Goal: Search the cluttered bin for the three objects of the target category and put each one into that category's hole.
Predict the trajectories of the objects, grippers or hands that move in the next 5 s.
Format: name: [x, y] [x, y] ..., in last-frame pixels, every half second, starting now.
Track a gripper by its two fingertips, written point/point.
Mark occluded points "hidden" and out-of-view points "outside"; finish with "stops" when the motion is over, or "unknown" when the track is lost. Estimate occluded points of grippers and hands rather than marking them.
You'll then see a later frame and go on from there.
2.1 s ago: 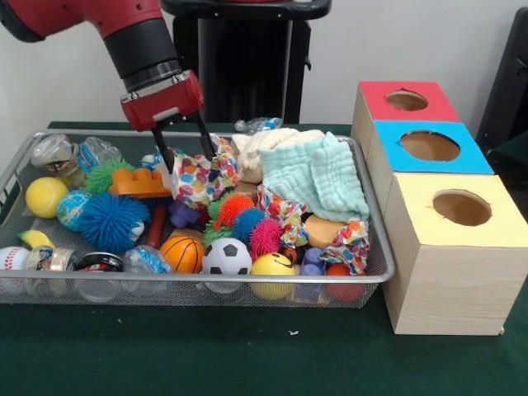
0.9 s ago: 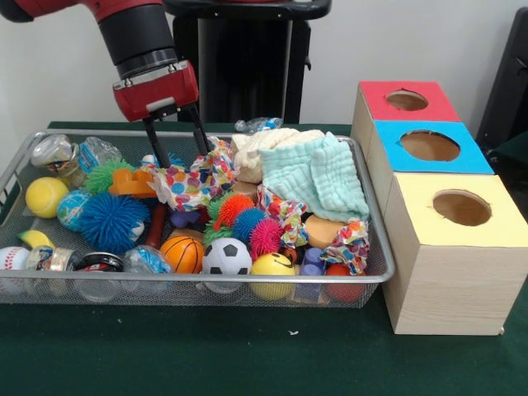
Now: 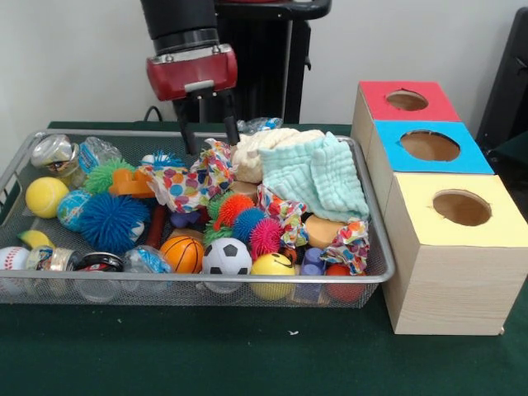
gripper: [215, 146]/[184, 154] [269, 135]/[240, 142] [307, 129]/[281, 135] [309, 132]/[283, 137] [301, 141]/[274, 145] [296, 153]/[269, 156] [284, 149]/[256, 152] [279, 130]/[251, 134] [288, 128]/[260, 132] [301, 145]/[272, 150] [332, 139]/[304, 145]

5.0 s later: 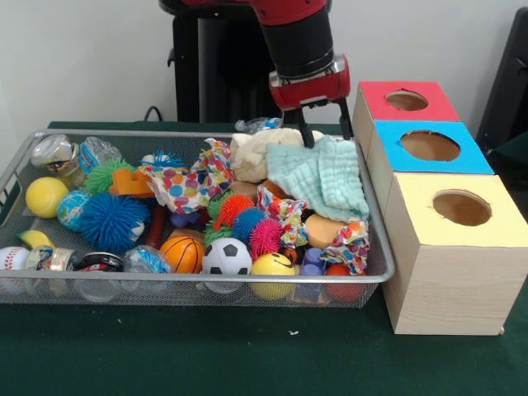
large polka-dot crumpled paper: [192, 179] [191, 180] [188, 182] [174, 194] [157, 210] [156, 210] [154, 211] [149, 213] [142, 217] [124, 225] [118, 230]
cream cloth: [271, 152] [271, 151] [258, 152] [237, 160] [218, 176] [219, 177] [214, 177] [204, 180] [160, 187] [114, 198] [109, 210]
multicolored spiky caterpillar toy: [243, 224] [243, 224] [243, 224] [240, 224] [231, 225] [230, 225] [228, 225] [223, 226] [217, 226] [210, 225] [216, 227]
purple spiky toy with eyes: hidden hidden hidden hidden hidden hidden hidden hidden [216, 183] [168, 188] [166, 200]
gripper: [338, 138]/[310, 145] [341, 141]/[315, 147] [315, 153]/[292, 157] [285, 168]/[261, 170] [270, 188]/[244, 188] [258, 194]/[255, 194] [250, 193]/[250, 193] [239, 192]/[239, 192] [193, 192]/[193, 192] [123, 203]/[123, 203] [122, 210]/[122, 210]

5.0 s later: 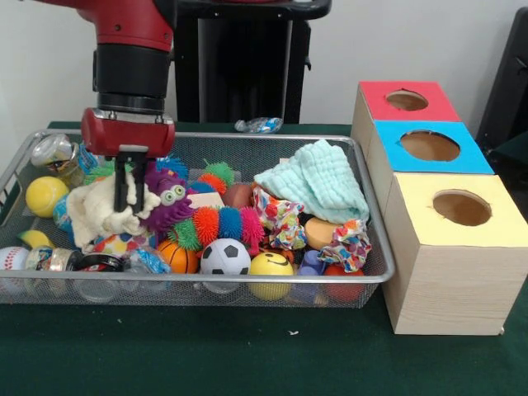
large polka-dot crumpled paper: [118, 230] [120, 231] [120, 231] [122, 230] [125, 229] [127, 225] stops
cream cloth: [109, 210] [113, 211] [112, 211] [118, 209] [136, 202] [173, 192] [187, 190] [181, 184] [172, 192] stops
mint green cloth: [315, 181] [315, 181] [315, 181] [315, 181] [316, 181] [319, 180] [324, 180] [329, 178] [330, 178] stops
multicolored spiky caterpillar toy: [216, 227] [220, 228] [220, 228] [222, 227] [224, 227] [229, 226] stops
purple spiky toy with eyes: [166, 200] [171, 204] [169, 204] [174, 205] [185, 205] [200, 201] [208, 199] [212, 197] [205, 198] stops
gripper: [132, 211]/[132, 211] [133, 212]/[133, 212] [138, 211]/[126, 212] [153, 206]/[121, 208] [205, 190]/[175, 195] [247, 192]/[220, 199] [274, 185]/[248, 194] [281, 176]/[256, 186] [284, 175]/[259, 184] [288, 174]/[264, 185] [292, 179]/[268, 189]

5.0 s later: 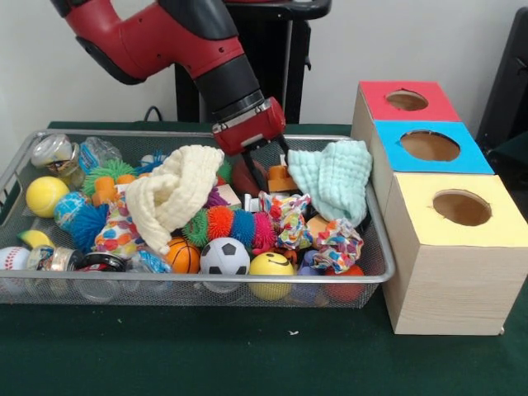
mint green cloth: [333, 180] [335, 181] [354, 178] [328, 181] [323, 185] stops
gripper: [291, 176]/[268, 186] [294, 183]/[269, 192] [317, 168]/[289, 176] [313, 145]/[283, 150] [300, 148]/[272, 152] [293, 151]/[266, 155] [272, 164]/[243, 168] [268, 194]/[234, 197] [278, 207]/[240, 210] [318, 226]/[284, 230] [322, 236]/[289, 241]

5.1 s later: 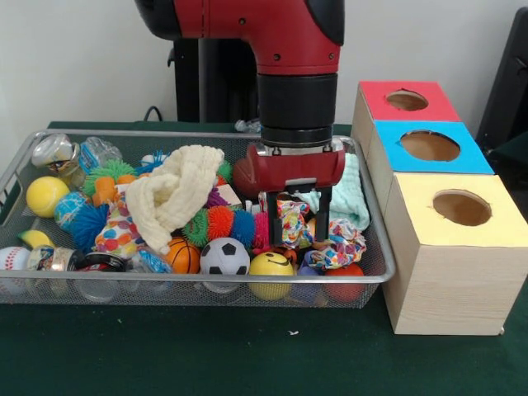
mini soccer ball: [224, 262] [224, 262] [224, 262] [226, 250] [226, 259] stops
gripper: [315, 239]/[282, 243] [285, 247]/[252, 249] [272, 254]/[240, 257] [274, 237]/[242, 240] [281, 216]/[249, 218] [277, 233]/[244, 234] [268, 257]/[232, 258] [276, 249]/[240, 250] [287, 245]/[252, 246] [288, 251]/[254, 252] [291, 254]/[259, 256]

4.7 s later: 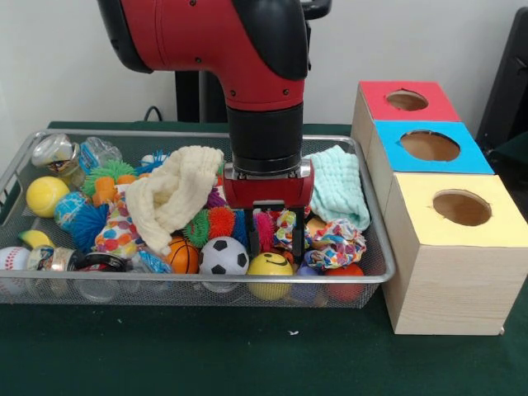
small polka-dot crumpled paper: [289, 224] [289, 224] [289, 224] [289, 224] [285, 219] [283, 214] [284, 222] [285, 223] [291, 211] [289, 206] [288, 205]
yellow smiley ball: [270, 276] [270, 276] [270, 276] [270, 275] [270, 264] [271, 261] [271, 273] stops
gripper: [290, 253]/[257, 255] [291, 255]/[259, 256] [293, 255]/[260, 257] [293, 255]/[261, 257] [294, 240]/[264, 241] [295, 234]/[266, 235] [291, 260]/[260, 261] [280, 259]/[266, 260] [280, 236]/[276, 236] [290, 234]/[261, 236] [290, 234]/[262, 236]

